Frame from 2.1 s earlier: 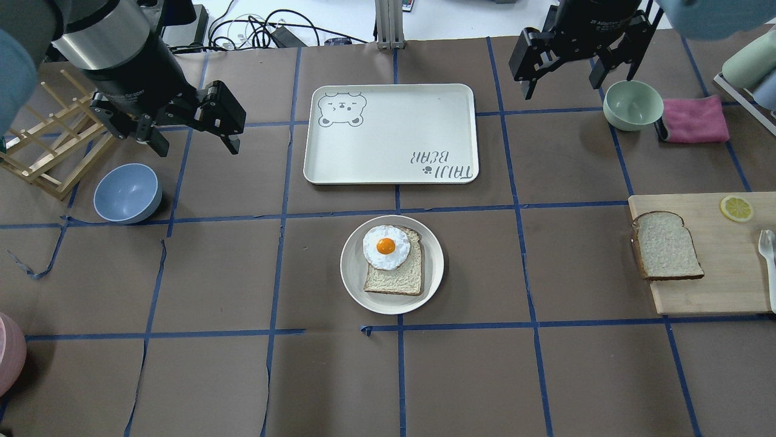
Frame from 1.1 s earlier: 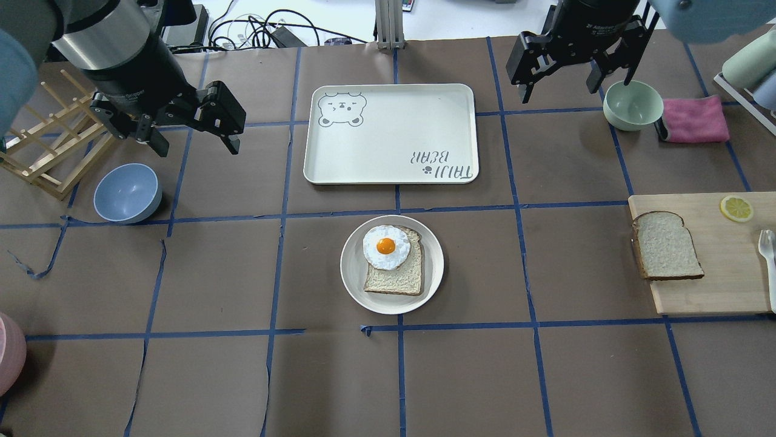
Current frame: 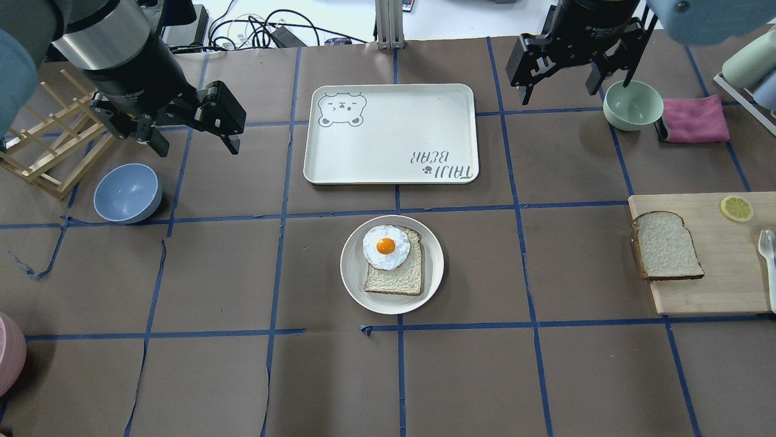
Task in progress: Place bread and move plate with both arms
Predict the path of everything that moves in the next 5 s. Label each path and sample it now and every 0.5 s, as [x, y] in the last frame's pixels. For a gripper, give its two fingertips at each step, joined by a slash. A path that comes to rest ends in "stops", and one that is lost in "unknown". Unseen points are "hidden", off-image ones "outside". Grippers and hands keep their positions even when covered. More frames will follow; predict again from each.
plain bread slice with dark crust: [667, 245] [667, 245] [667, 245] [667, 245] hidden hidden hidden hidden [671, 242] [636, 205] [549, 176]
robot's right gripper: [525, 99]/[587, 91] [525, 101]/[587, 93] [562, 158]/[621, 150] [617, 227]/[676, 221] [619, 263]/[672, 262] [632, 265]/[684, 261] [639, 265]/[677, 262] [650, 265]/[663, 264] [651, 258]/[657, 257] [628, 212]/[634, 211] [528, 186]/[532, 186]

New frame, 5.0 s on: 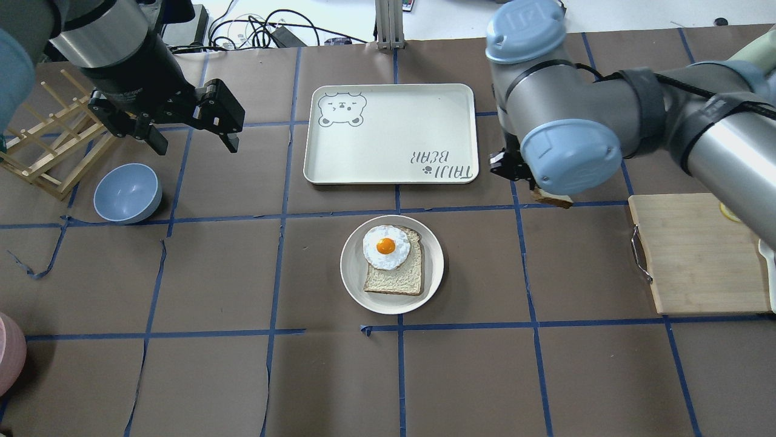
plain bread slice with dark crust: [549, 176] hidden hidden hidden [398, 249] stops
robot's left gripper: [169, 150]/[234, 147] [170, 150]/[234, 147] [171, 150]/[235, 146] [171, 149]/[235, 146] [171, 150]/[236, 146] [173, 150]/[237, 147] [191, 161]/[251, 156] [251, 210]/[299, 201] [294, 259]/[336, 243] [318, 278]/[352, 265] [333, 284]/[355, 275]
robot's right gripper: [535, 185]/[539, 185] [432, 212]/[436, 212] [392, 239]/[395, 240] [386, 248]/[389, 249] [387, 252]/[390, 253] [377, 250]/[396, 258] [364, 214]/[410, 230] [425, 173]/[479, 177] [490, 131]/[548, 121] [528, 111]/[591, 94] [554, 109]/[617, 92]

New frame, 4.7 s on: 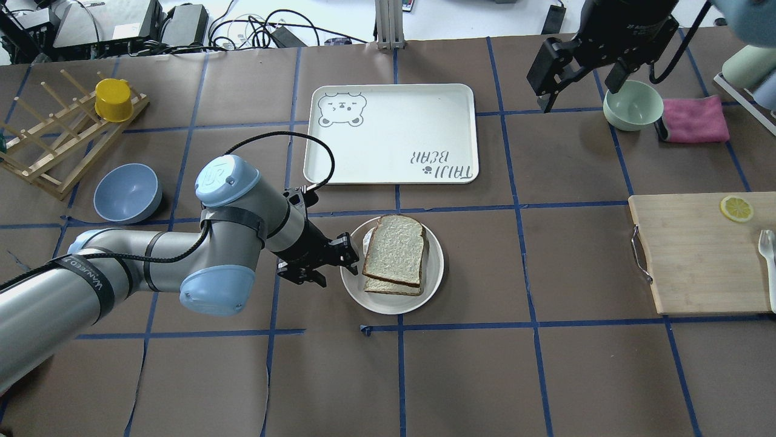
plain bread slice with dark crust: [395, 250] [395, 250] [391, 224] [386, 195] [382, 165] [382, 130] [382, 104] [382, 116] stops
round white plate: [392, 265] [392, 265] [388, 239] [383, 210] [379, 179] [378, 141] [377, 112] [378, 124] stops
bread slice topped with fried egg: [393, 260] [393, 260] [389, 235] [385, 207] [382, 177] [381, 140] [380, 114] [380, 125] stops
robot's left gripper: [325, 282]/[355, 270] [338, 284]/[352, 278] [345, 276]/[346, 276] [341, 254]/[342, 254] [333, 196]/[334, 196] [334, 139]/[335, 138] [338, 133]/[339, 132] [338, 144]/[339, 143] [314, 145]/[340, 130] [291, 139]/[336, 118] [252, 153]/[309, 137]
robot's right gripper: [544, 107]/[607, 90] [554, 110]/[617, 94] [549, 99]/[616, 88] [527, 98]/[596, 91] stops

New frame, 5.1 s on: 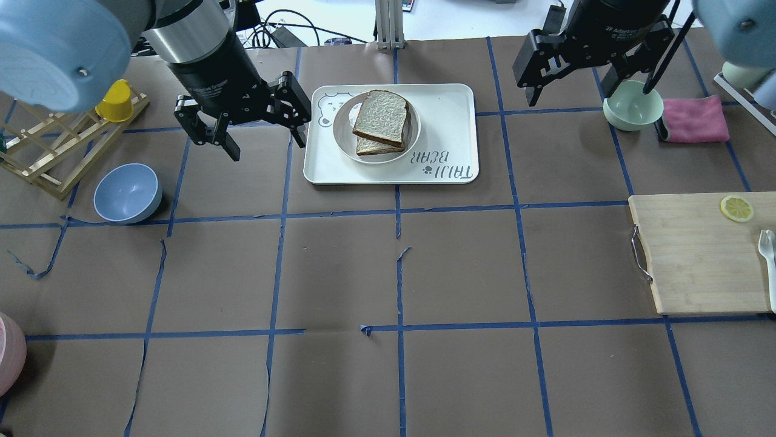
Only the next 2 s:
robot's left gripper: [241, 156]/[300, 144] [200, 152]/[262, 149] [189, 142]/[249, 138] stops

